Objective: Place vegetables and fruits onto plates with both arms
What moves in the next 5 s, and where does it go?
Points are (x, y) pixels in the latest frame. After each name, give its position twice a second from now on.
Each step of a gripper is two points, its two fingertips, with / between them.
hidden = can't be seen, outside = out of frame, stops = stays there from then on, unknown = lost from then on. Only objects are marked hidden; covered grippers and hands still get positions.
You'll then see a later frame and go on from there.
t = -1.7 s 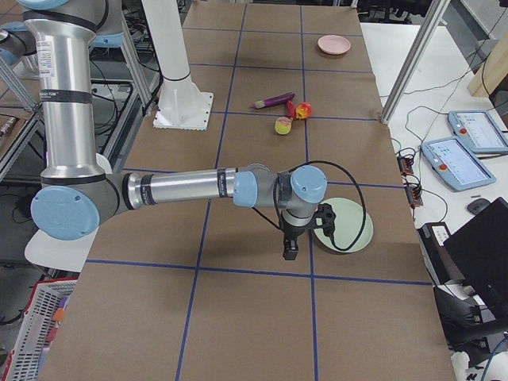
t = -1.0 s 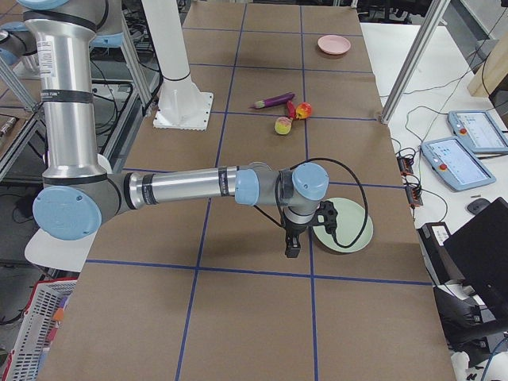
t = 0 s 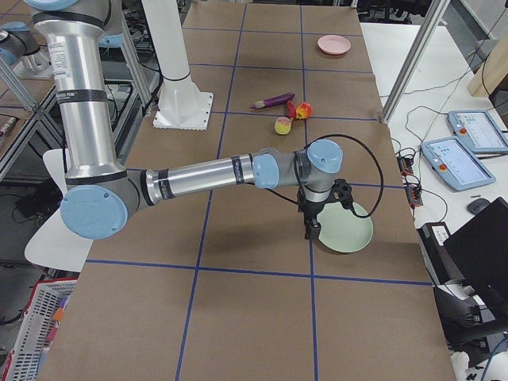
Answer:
robot's left gripper: outside outside/(308, 3) (306, 17)/(307, 24) (294, 45)/(297, 54) (282, 69)/(285, 79) (276, 87)/(280, 97) (275, 96)/(278, 107) (275, 101)/(277, 107) (278, 98)/(279, 102) (289, 78)/(291, 83) (310, 54)/(311, 59)
robot's right gripper: (301, 213)/(308, 237) (301, 209)/(308, 234) (303, 201)/(311, 225) (307, 194)/(314, 217) (316, 174)/(321, 198) (324, 142)/(325, 163) (324, 118)/(324, 139) (316, 107)/(315, 126) (305, 106)/(304, 124) (297, 104)/(298, 119) (295, 106)/(296, 120)

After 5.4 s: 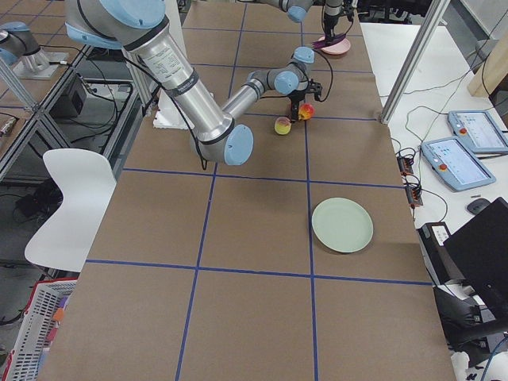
yellow-pink peach: (283, 125) (283, 125) (283, 125) (282, 126) (284, 125) (295, 120) (305, 115) (318, 118) (339, 144) (360, 171) (368, 196)
robot's left gripper: (325, 42)/(326, 46) (334, 37)/(335, 42) (335, 39)/(336, 43) (336, 38)/(337, 42) (336, 36)/(337, 40) (335, 38)/(335, 43) (333, 41)/(333, 46) (338, 35)/(336, 48) (337, 43)/(339, 54) (327, 60)/(333, 68) (313, 74)/(324, 83)
robot's right gripper: (292, 109)/(292, 122) (289, 111)/(288, 123) (287, 116)/(287, 127) (284, 122)/(284, 133) (283, 121)/(282, 131) (289, 108)/(287, 118) (301, 102)/(298, 114) (321, 110)/(318, 122) (342, 132)/(342, 143) (362, 159)/(365, 171) (372, 190)/(377, 204)

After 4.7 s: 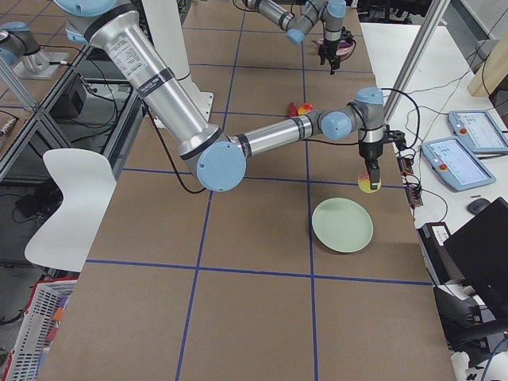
yellow-pink peach: (369, 182) (368, 207) (366, 223) (363, 231) stops
red chili pepper: (291, 113) (291, 113) (291, 113) (291, 113) (291, 113) (291, 113) (291, 113) (291, 112) (291, 111) (293, 106) (301, 89)
robot's left gripper: (321, 66)/(330, 75) (306, 78)/(319, 87) (296, 86)/(310, 93) (289, 95)/(304, 100) (287, 97)/(302, 102) (286, 98)/(301, 103) (282, 102)/(297, 107) (281, 105)/(295, 109) (286, 108)/(293, 110) (294, 101)/(299, 102) (301, 83)/(306, 85)
robot's right gripper: (369, 175)/(373, 187) (370, 201)/(375, 214) (366, 220)/(372, 235) (364, 225)/(370, 240) (358, 225)/(364, 240) (355, 218)/(361, 237) (357, 205)/(362, 224) (359, 197)/(363, 217) (360, 197)/(365, 217) (360, 192)/(364, 214) (346, 153)/(347, 173)

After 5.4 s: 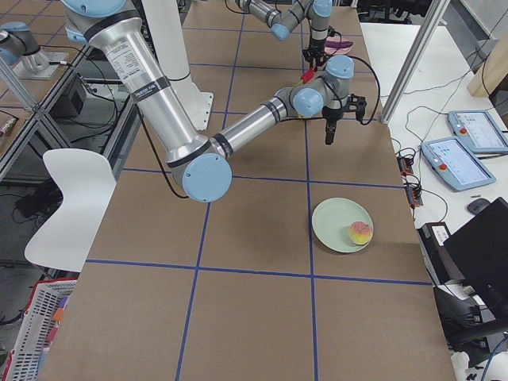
red chili pepper: (307, 76) (319, 60) (330, 45) (333, 39) (333, 39) (335, 38) (337, 37) stops
robot's left gripper: (310, 71)/(314, 72) (322, 52)/(326, 54) (331, 38)/(334, 40) (334, 35)/(336, 38) (335, 38)/(337, 41) (339, 39)/(341, 42) (343, 39)/(345, 42) (349, 31)/(350, 35) (352, 29)/(353, 33) (350, 32)/(351, 36) (349, 31)/(348, 35)
robot's right gripper: (330, 125)/(328, 144) (322, 105)/(319, 121) (317, 96)/(314, 110) (312, 96)/(309, 108) (309, 96)/(306, 108) stops

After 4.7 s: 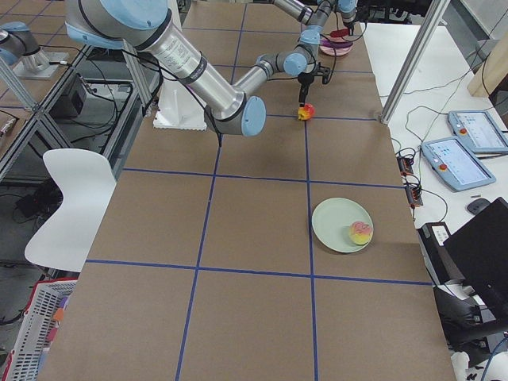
red-yellow pomegranate: (306, 112) (306, 112) (306, 112) (306, 112) (306, 112) (306, 112) (311, 101) (320, 94) (337, 116) (355, 151) (348, 175)
robot's left gripper: (350, 31)/(350, 35) (347, 32)/(347, 36) (345, 32)/(345, 37) (345, 27)/(345, 41) (345, 27)/(345, 41) (345, 27)/(345, 41) (348, 26)/(348, 40) (343, 26)/(343, 39) (333, 20)/(332, 32) (328, 12)/(327, 23) (327, 11)/(326, 22)
robot's right gripper: (305, 95)/(302, 106) (305, 95)/(302, 107) (304, 100)/(301, 111) (304, 103)/(302, 114) (306, 105)/(305, 116) (306, 106)/(305, 117) (310, 98)/(309, 108) (319, 86)/(318, 97) (338, 105)/(339, 116) (353, 143)/(359, 155) (348, 183)/(355, 197)

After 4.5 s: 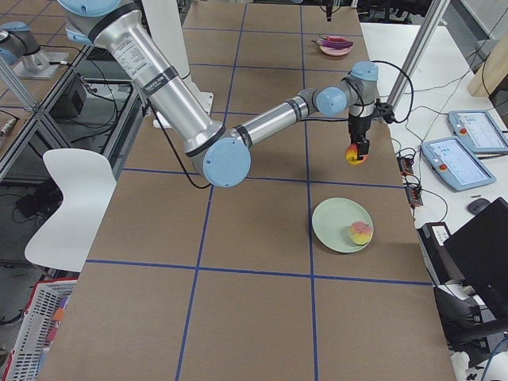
red-yellow pomegranate: (356, 154) (347, 177) (338, 199) (330, 216) (326, 218) hidden hidden hidden (328, 217) stops
robot's left gripper: (328, 12)/(327, 23) (327, 11)/(325, 21) (322, 4)/(321, 14) outside/(305, 6) outside outside outside stops
robot's right gripper: (353, 147)/(359, 159) (347, 186)/(354, 200) (335, 204)/(341, 219) (330, 207)/(335, 222) (330, 200)/(335, 220) (325, 208)/(329, 232) (301, 242)/(305, 269) (277, 253)/(278, 282) (277, 227)/(275, 255) (269, 216)/(268, 244) (266, 221)/(266, 249)

